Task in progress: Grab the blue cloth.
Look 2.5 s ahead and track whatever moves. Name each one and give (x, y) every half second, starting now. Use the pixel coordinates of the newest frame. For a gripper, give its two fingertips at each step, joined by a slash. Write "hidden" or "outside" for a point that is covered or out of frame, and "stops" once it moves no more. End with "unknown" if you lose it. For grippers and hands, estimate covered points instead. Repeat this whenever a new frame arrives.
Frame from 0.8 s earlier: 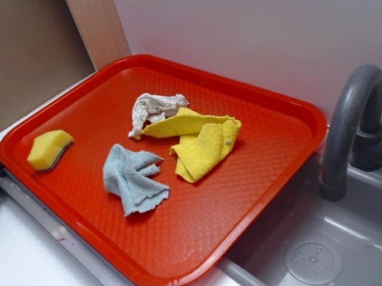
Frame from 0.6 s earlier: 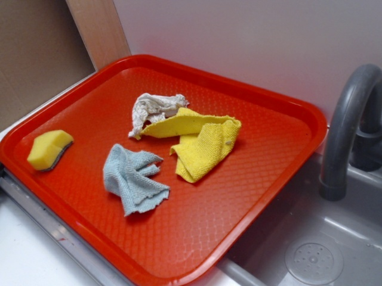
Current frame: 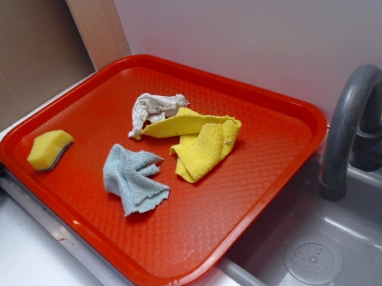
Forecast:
blue cloth: (134, 179) (134, 179) (134, 179) (134, 179) (138, 179) (143, 179)
robot's right gripper: outside (59, 83)/(84, 91) (78, 140)/(122, 143) (102, 176)/(148, 168) (131, 188)/(172, 181) (141, 180)/(159, 181)

